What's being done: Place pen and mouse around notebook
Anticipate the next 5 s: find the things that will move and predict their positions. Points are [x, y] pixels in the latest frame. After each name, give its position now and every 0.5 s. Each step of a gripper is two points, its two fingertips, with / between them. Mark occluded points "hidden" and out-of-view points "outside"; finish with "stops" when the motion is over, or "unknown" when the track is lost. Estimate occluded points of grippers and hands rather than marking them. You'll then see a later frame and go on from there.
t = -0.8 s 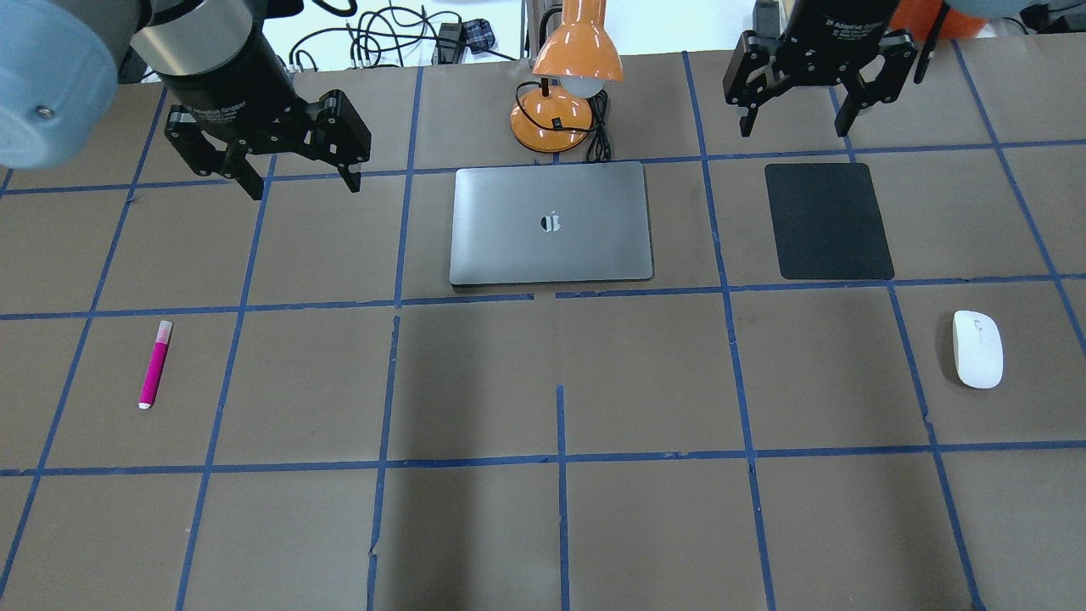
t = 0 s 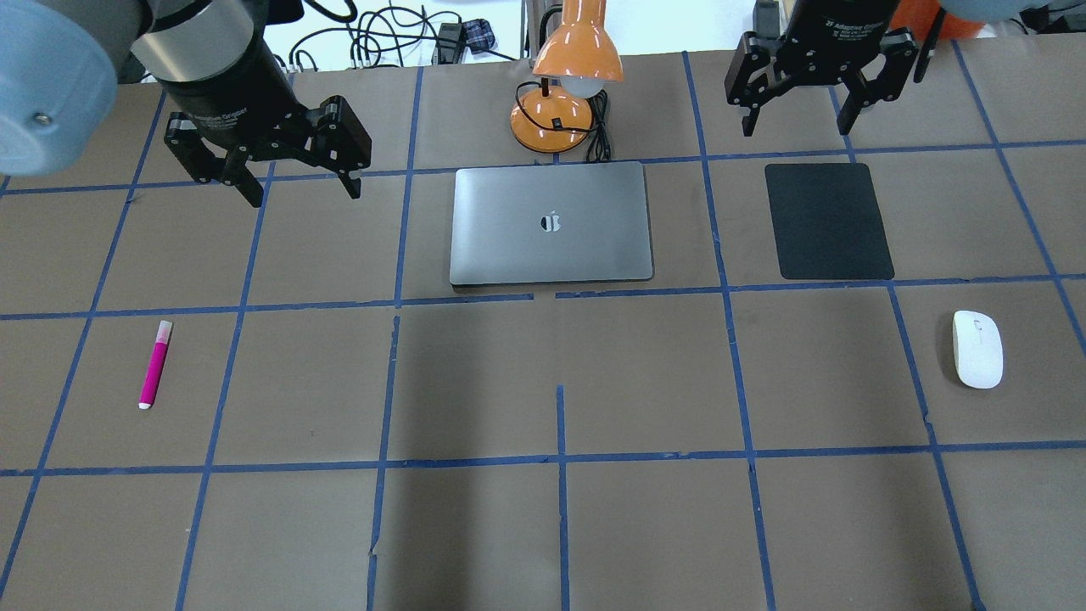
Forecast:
pink pen: [154, 365] [154, 365] [154, 365] [154, 365] [154, 365] [156, 365] [164, 350] [223, 326] [345, 305] [440, 310] [507, 339]
robot's left gripper: [265, 201]/[354, 193] [192, 239]/[282, 229] [104, 266]/[178, 265] [102, 334]/[162, 341] [130, 360]/[183, 366] [150, 364]/[171, 367] [153, 360]/[163, 360] [210, 313]/[221, 309] [340, 294]/[348, 286] [456, 316]/[461, 306] [522, 355]/[524, 345]
robot's right gripper: [749, 132]/[836, 131] [752, 130]/[839, 129] [752, 130]/[839, 129] [751, 124]/[838, 123] [762, 126]/[848, 125] [895, 160]/[977, 167] [970, 248]/[1046, 254] [961, 323]/[1033, 332] [954, 352]/[1023, 361] [951, 352]/[1019, 360] [949, 348]/[1014, 356]

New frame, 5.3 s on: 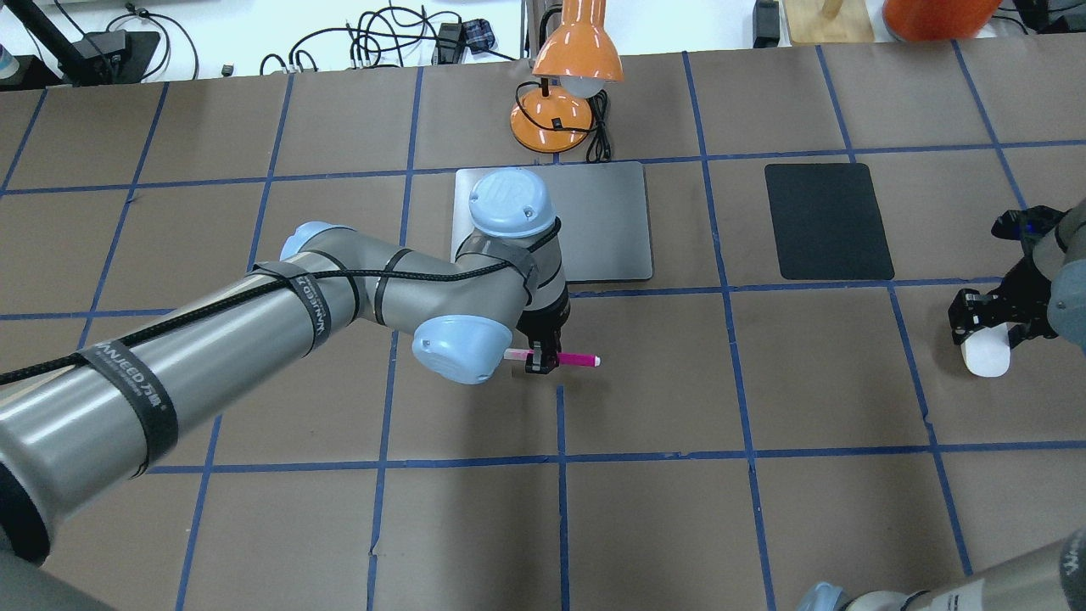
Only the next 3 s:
white computer mouse: [986, 339] [930, 254] [877, 176] [852, 192] [827, 208] [818, 214] [818, 214]
robot's left gripper: [551, 363]/[552, 353] [554, 375]/[557, 358] [527, 333]/[562, 285] [386, 258]/[461, 232] [264, 226]/[347, 218] [246, 207]/[330, 200] [247, 217]/[332, 208]
robot's right gripper: [957, 338]/[1002, 343] [950, 222]/[996, 223] [845, 181]/[886, 180] [808, 203]/[847, 203] [796, 205]/[853, 205] [767, 147]/[833, 141] [715, 147]/[796, 139]

